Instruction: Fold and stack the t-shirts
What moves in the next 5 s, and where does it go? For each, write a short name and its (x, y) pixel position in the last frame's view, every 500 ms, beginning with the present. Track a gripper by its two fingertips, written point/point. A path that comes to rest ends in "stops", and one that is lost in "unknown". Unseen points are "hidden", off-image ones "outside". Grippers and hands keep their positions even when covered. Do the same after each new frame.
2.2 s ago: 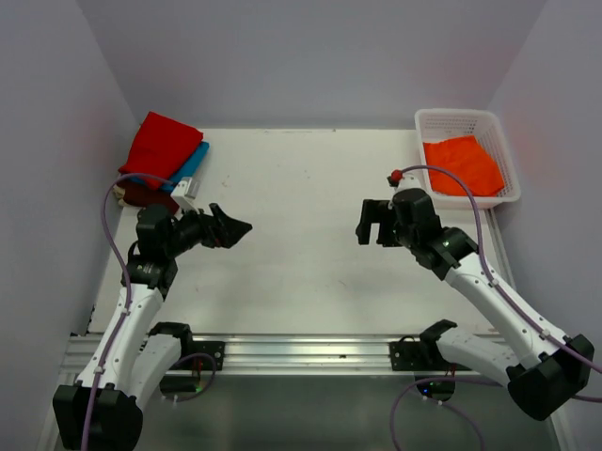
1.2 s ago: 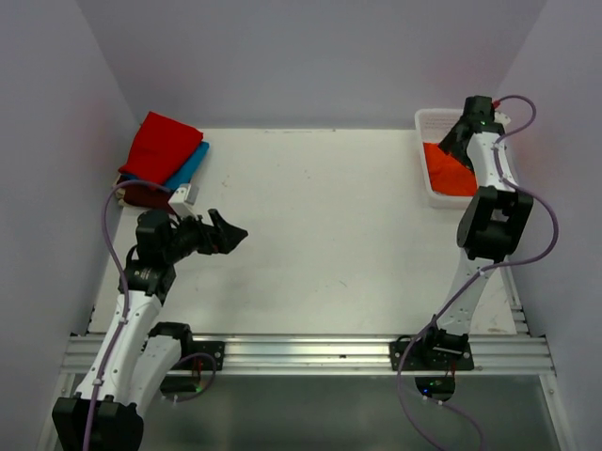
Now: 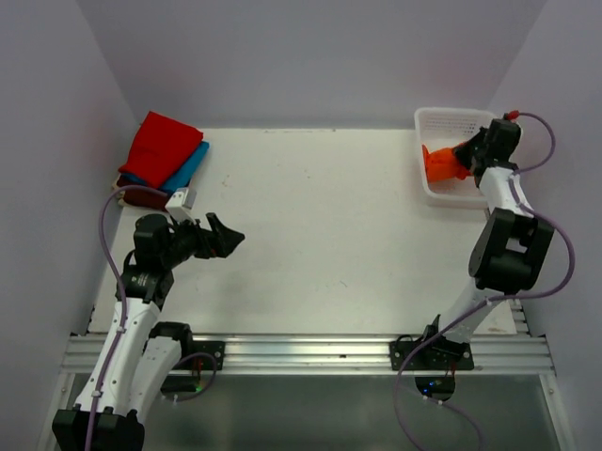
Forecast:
orange t-shirt: (449, 163) (384, 165) (343, 217) (328, 259) (328, 259) (328, 259) (329, 258) (330, 256) (330, 256) (332, 259) (335, 263)
robot's left gripper: (217, 234)/(242, 235) (215, 229)/(240, 230) (206, 225)/(233, 227) (238, 249)/(258, 255) (311, 270)/(334, 292) (308, 269)/(329, 295) (320, 273)/(325, 280) (318, 267)/(333, 285) (320, 282)/(327, 292) (327, 268)/(327, 268) (335, 228)/(335, 228)
robot's right gripper: (456, 151)/(456, 152) (407, 140)/(407, 141) (341, 205)/(346, 213) (349, 205)/(366, 216) (371, 205)/(393, 212) (384, 213)/(404, 217) (401, 218)/(401, 218) (405, 221)/(405, 221) (406, 221)/(406, 221) (409, 229)/(409, 229) (398, 241)/(398, 241)

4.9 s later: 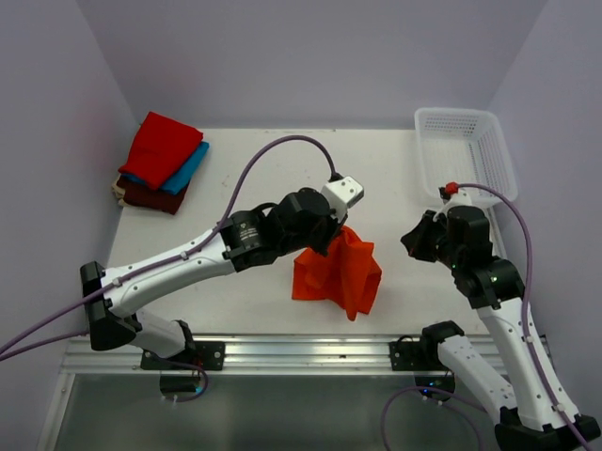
orange t-shirt: (338, 271) (327, 241) (326, 227) (329, 223) (329, 223) (330, 220) (332, 230) (319, 244) (294, 248) (276, 246) (272, 250)
robot's left gripper: (339, 231)/(339, 231) (326, 195)/(326, 196) (338, 185)/(342, 188) (315, 189)/(341, 205) (321, 258)/(341, 278) (322, 249)/(342, 267) (329, 259)/(329, 259) (318, 228)/(318, 229) (270, 155)/(270, 156) (246, 179)/(246, 179) (239, 189)/(239, 189)
robot's right gripper: (403, 238)/(403, 238) (393, 245)/(393, 245) (386, 254)/(386, 254) (383, 252)/(383, 252) (382, 251)/(382, 251) (381, 251)/(381, 251) (381, 251)/(381, 251) (373, 252)/(373, 252) (370, 248)/(370, 248) (343, 265)/(356, 264) (317, 271)/(329, 269)

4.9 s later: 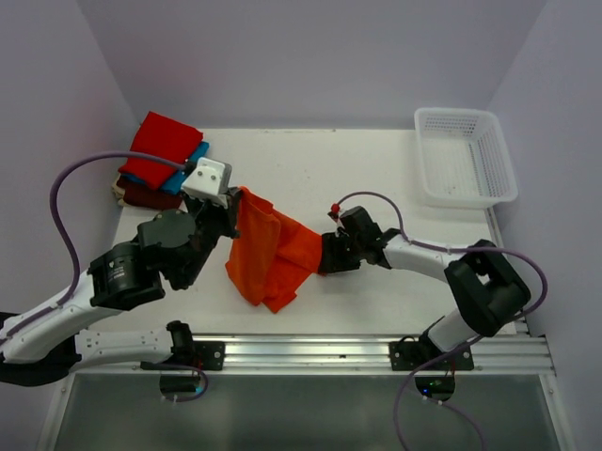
orange t-shirt: (272, 250) (270, 253) (285, 258) (327, 258) (340, 260) (345, 261) (344, 264) (337, 280) (334, 303) stops
robot's left gripper: (240, 188)/(240, 188) (229, 193)/(230, 194) (226, 225)/(226, 225) (212, 251)/(248, 251) (289, 246)/(316, 267) (302, 230)/(323, 250) (325, 254)/(325, 254) (323, 358)/(323, 358) (275, 296)/(305, 314) (250, 292)/(274, 302) (257, 310)/(274, 318)
robot's right gripper: (319, 271)/(332, 269) (315, 257)/(319, 257) (335, 247)/(335, 247) (379, 204)/(379, 204) (380, 212)/(380, 212) (382, 218)/(382, 218) (388, 219)/(388, 219) (393, 217)/(393, 217) (393, 217)/(393, 217) (394, 216)/(394, 216) (399, 216)/(399, 216)

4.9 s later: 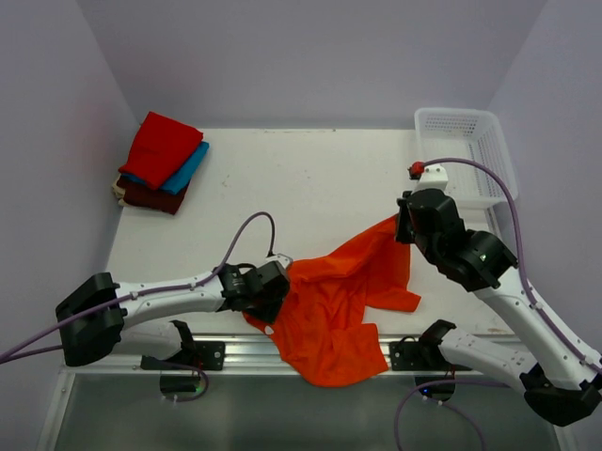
orange t-shirt: (336, 303) (336, 303) (337, 303) (339, 303) (320, 292) (309, 271) (315, 242) (324, 237) (322, 249) (317, 267) (308, 274)
robot's left gripper: (255, 308)/(274, 317) (265, 315)/(265, 315) (261, 313)/(273, 319) (267, 321)/(268, 322) (269, 258)/(269, 258) (195, 202)/(195, 202) (257, 161)/(257, 161) (202, 130)/(202, 130) (84, 195)/(84, 195) (210, 154)/(210, 154) (225, 192)/(225, 192)
robot's right gripper: (399, 216)/(399, 216) (401, 217)/(401, 217) (405, 216)/(405, 216) (407, 217)/(407, 217) (411, 216)/(411, 216) (424, 207)/(424, 207) (436, 174)/(436, 174) (414, 158)/(414, 158) (495, 182)/(495, 182) (404, 168)/(404, 168) (383, 201)/(383, 201)

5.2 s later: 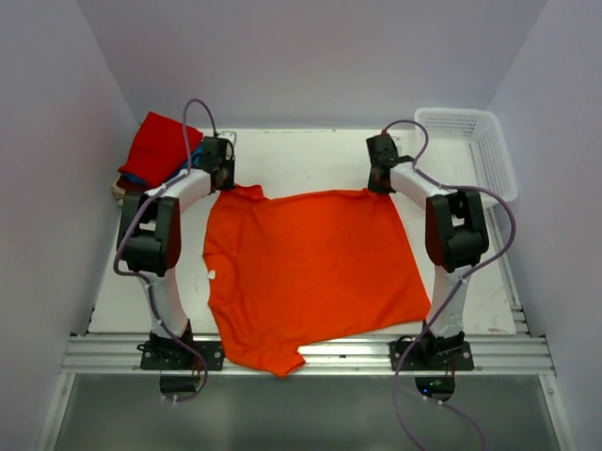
orange t-shirt: (307, 271) (307, 238) (307, 223) (307, 223) (307, 223) (307, 223) (307, 223) (307, 223) (308, 225) (308, 225) (306, 231)
robot's left gripper: (227, 184)/(227, 184) (235, 140)/(239, 140) (215, 142)/(246, 143) (238, 251)/(269, 255) (265, 306)/(294, 318) (245, 324)/(271, 335) (251, 323)/(275, 334) (255, 327)/(277, 338) (267, 334)/(275, 338) (272, 332)/(272, 332) (250, 329)/(250, 329)
robot's right gripper: (381, 190)/(381, 190) (378, 154)/(384, 155) (381, 169)/(411, 176) (386, 209)/(419, 215) (392, 223)/(425, 230) (393, 227)/(425, 234) (395, 233)/(422, 239) (398, 234)/(417, 238) (406, 235)/(409, 235) (408, 236)/(412, 237) (407, 245)/(428, 253)

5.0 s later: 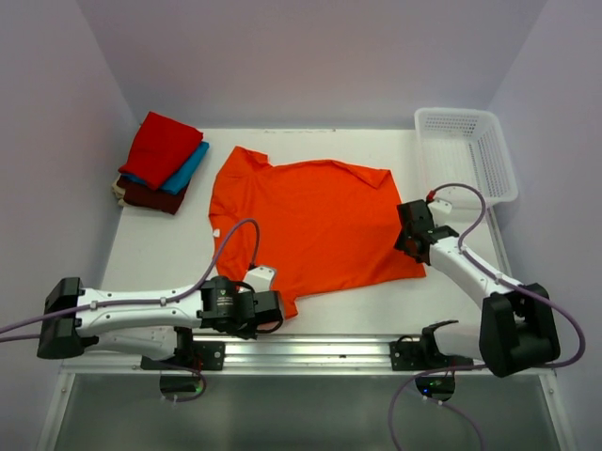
orange t-shirt: (306, 231) (303, 234) (302, 236) (302, 236) (301, 235) (300, 229) (299, 222) (300, 219) stops
robot's left gripper: (247, 329)/(247, 329) (232, 327)/(232, 327) (232, 326)/(232, 326) (232, 326)/(232, 326) (244, 315)/(244, 315) (242, 275)/(242, 275) (233, 252)/(233, 252) (226, 245)/(226, 245) (229, 240)/(229, 240) (212, 232)/(242, 229) (224, 235)/(255, 231)
robot's right gripper: (407, 246)/(427, 254) (400, 265)/(416, 273) (404, 277)/(419, 288) (410, 289)/(411, 291) (411, 276)/(411, 276) (407, 254)/(407, 254) (408, 238)/(408, 238) (404, 227)/(404, 227) (403, 223)/(403, 223) (389, 210)/(412, 221) (401, 212)/(402, 213)

